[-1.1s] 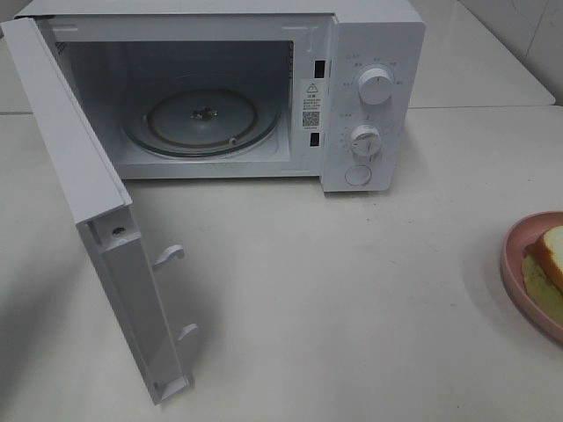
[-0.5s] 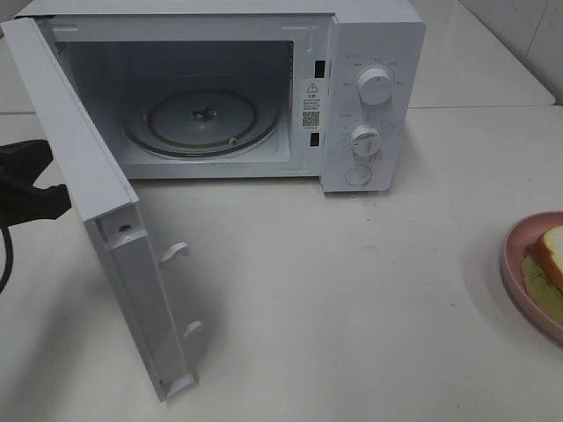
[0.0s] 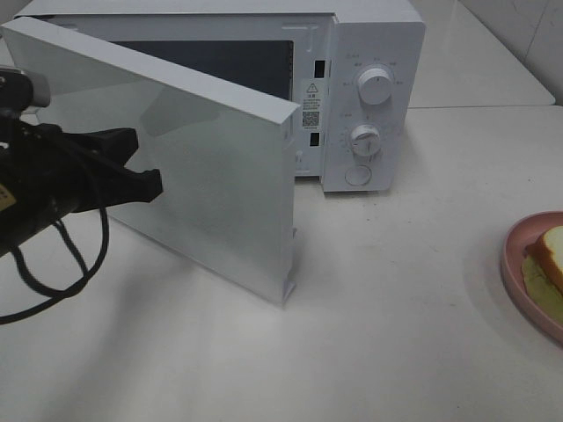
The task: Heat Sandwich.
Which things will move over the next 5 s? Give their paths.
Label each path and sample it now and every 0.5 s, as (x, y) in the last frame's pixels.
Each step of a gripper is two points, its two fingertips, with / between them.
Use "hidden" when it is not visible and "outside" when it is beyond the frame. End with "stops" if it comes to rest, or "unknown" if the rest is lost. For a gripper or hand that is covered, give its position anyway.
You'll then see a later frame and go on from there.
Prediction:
white microwave door: (169, 155) (181, 128) (181, 121) (180, 114) (180, 108) stops
black robot gripper: (135, 138)/(161, 183) (208, 115)/(242, 159) (242, 104)/(282, 145) (276, 94)/(323, 130) (299, 91)/(345, 126) (301, 94)/(346, 128) (302, 95)/(346, 129) (283, 115)/(329, 150) (260, 140)/(307, 175) outside outside

